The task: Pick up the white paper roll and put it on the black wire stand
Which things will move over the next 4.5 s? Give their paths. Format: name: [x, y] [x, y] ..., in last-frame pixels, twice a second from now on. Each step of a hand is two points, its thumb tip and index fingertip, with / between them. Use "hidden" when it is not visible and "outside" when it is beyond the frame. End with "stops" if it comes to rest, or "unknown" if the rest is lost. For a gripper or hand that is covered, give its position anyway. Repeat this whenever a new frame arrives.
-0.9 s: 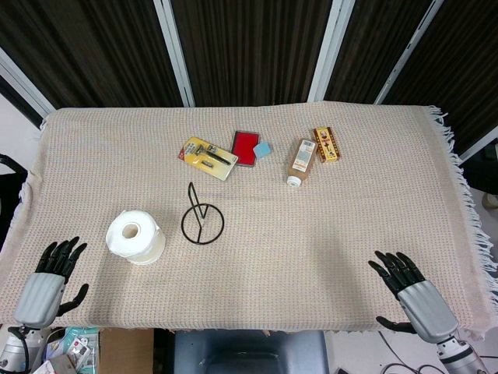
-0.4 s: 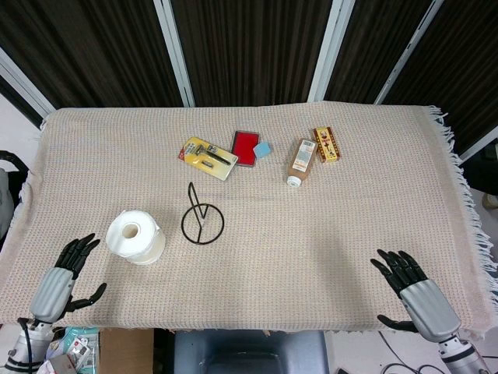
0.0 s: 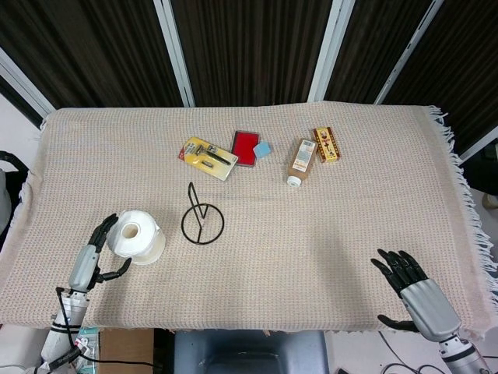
white paper roll: [136, 238] [137, 236] [135, 231] [117, 206] [131, 182] [165, 178] [181, 178] [193, 186] [192, 187] [196, 215]
left robot hand: [129, 259]/[117, 218] [135, 255]/[121, 212] [132, 247]/[123, 211] [110, 226]/[94, 189] [122, 203]/[104, 161] [158, 198]/[143, 155] [176, 198]/[162, 155] [190, 210]/[183, 164] [191, 210]/[178, 153] [185, 210]/[171, 157]

